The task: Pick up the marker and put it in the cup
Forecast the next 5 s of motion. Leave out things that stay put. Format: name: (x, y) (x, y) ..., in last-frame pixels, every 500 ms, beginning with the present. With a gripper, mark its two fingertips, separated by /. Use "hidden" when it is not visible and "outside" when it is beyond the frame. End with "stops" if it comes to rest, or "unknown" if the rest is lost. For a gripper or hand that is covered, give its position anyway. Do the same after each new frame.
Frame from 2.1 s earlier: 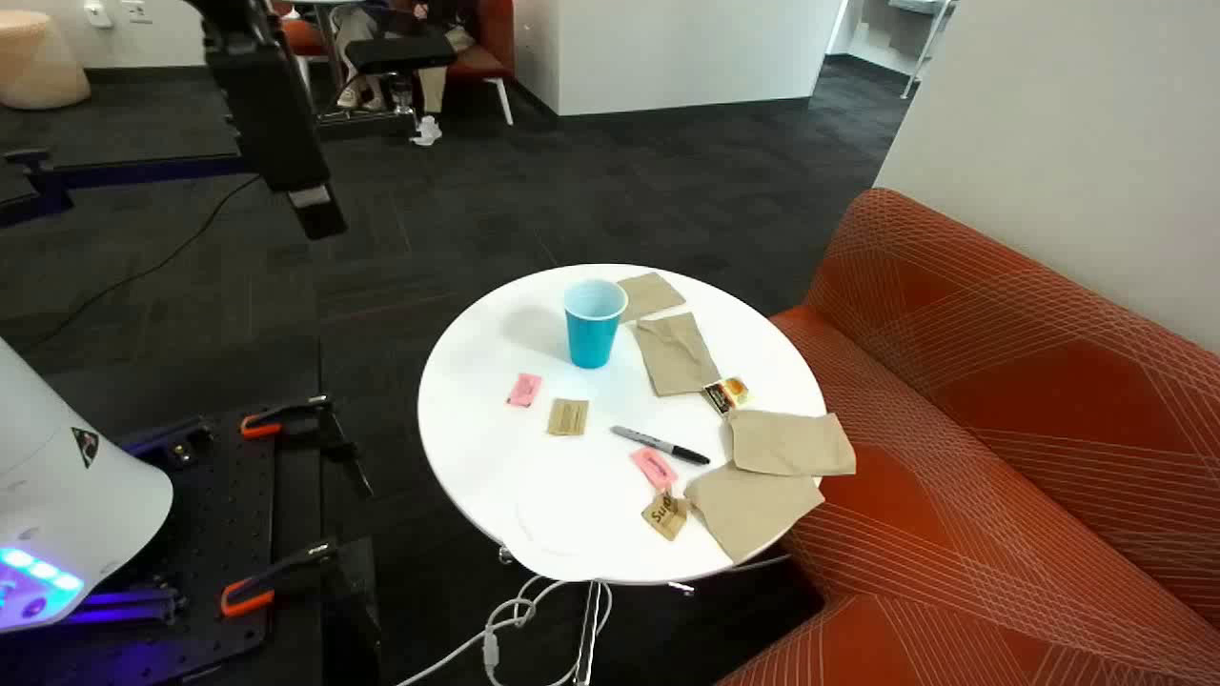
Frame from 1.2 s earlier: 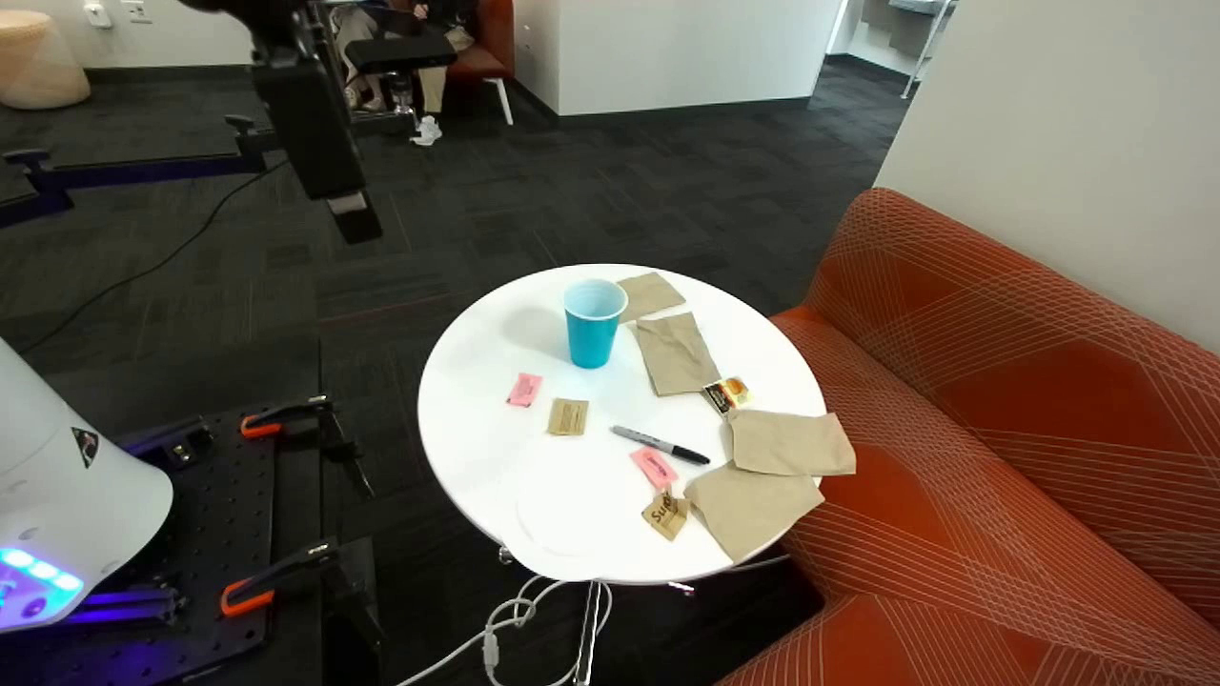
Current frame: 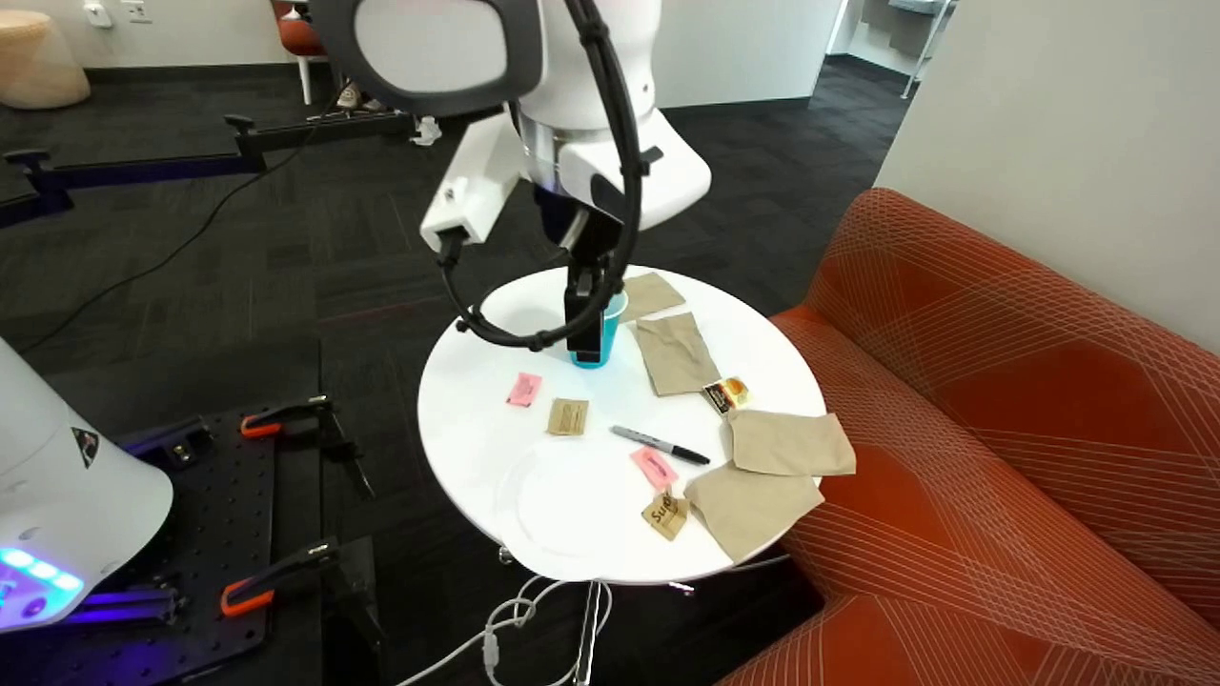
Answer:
black and gray marker: (660, 444) (660, 444) (660, 444) (660, 444) (660, 444) (660, 444) (663, 442) (660, 415) (639, 341) (608, 272) (592, 248)
gripper: (592, 356)/(598, 290) (645, 408)/(652, 345) (669, 458)/(675, 398) (678, 480)/(682, 422) (689, 473)/(692, 418) (693, 469)/(694, 428) (693, 455)/(694, 445) (689, 433)/(689, 424) (680, 346)/(677, 339) (646, 261)/(641, 255) (636, 248)/(630, 242)

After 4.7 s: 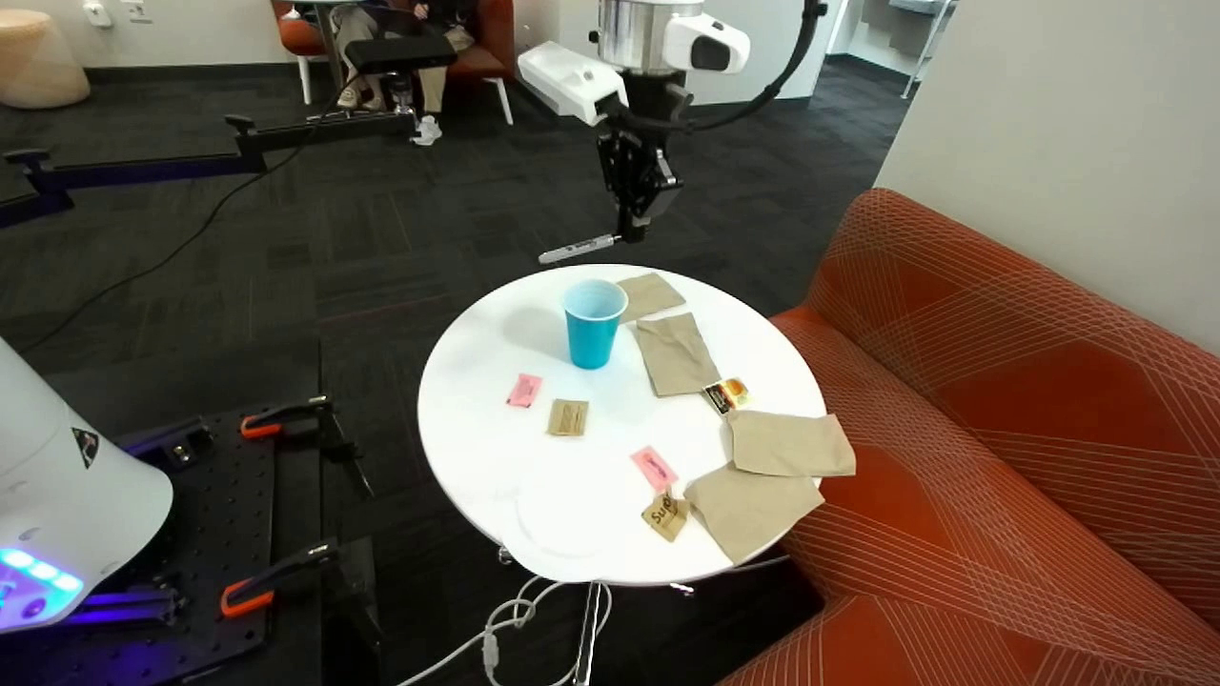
black and gray marker: (593, 244) (591, 252) (599, 251) (608, 247) (618, 244) (603, 225) (567, 195) (541, 179) (549, 192) (568, 217) (573, 246)
gripper: (637, 240)/(630, 234) (635, 249)/(629, 243) (635, 250)/(628, 244) (641, 241)/(633, 236) (636, 219)/(627, 216) (616, 195)/(606, 194) (570, 157)/(561, 158) (538, 134)/(528, 135) (548, 150)/(538, 151) (566, 175)/(557, 177) (570, 204)/(560, 207)

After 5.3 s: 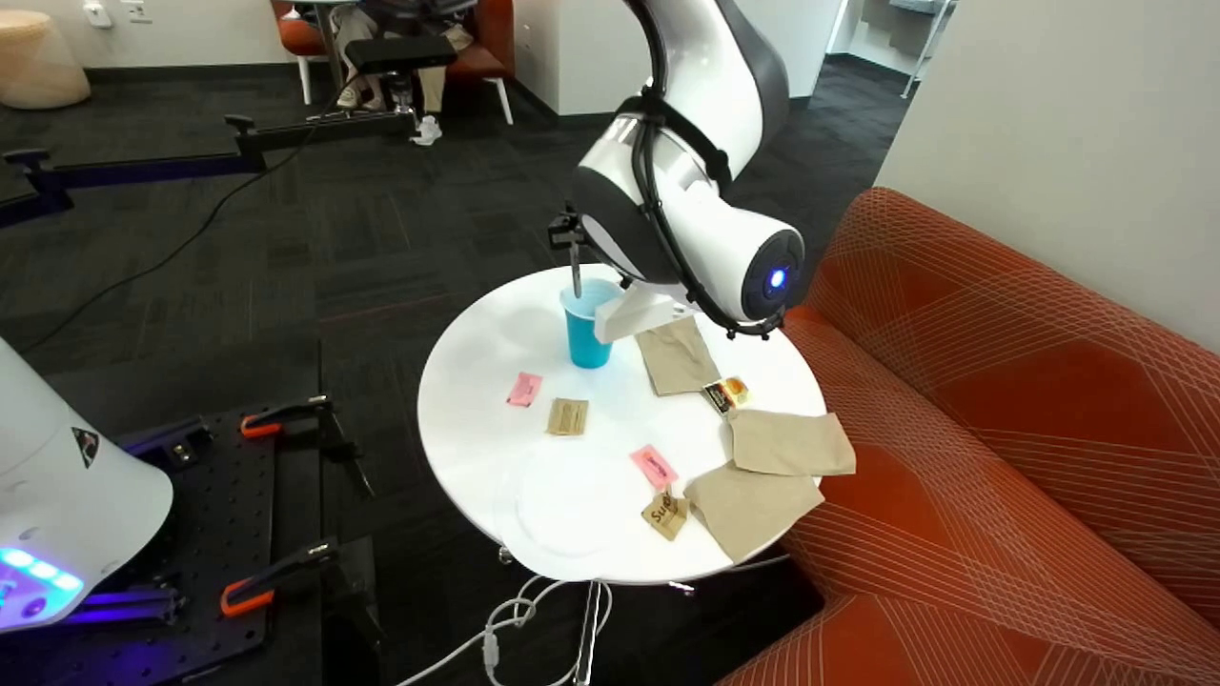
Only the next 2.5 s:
black and gray marker: (576, 261) (585, 289) (587, 314) stops
gripper: (576, 221)/(567, 224) (589, 248)/(579, 250) (590, 276)/(581, 277) (596, 288)/(578, 291) (625, 265)/(576, 277) (616, 196)/(557, 216)

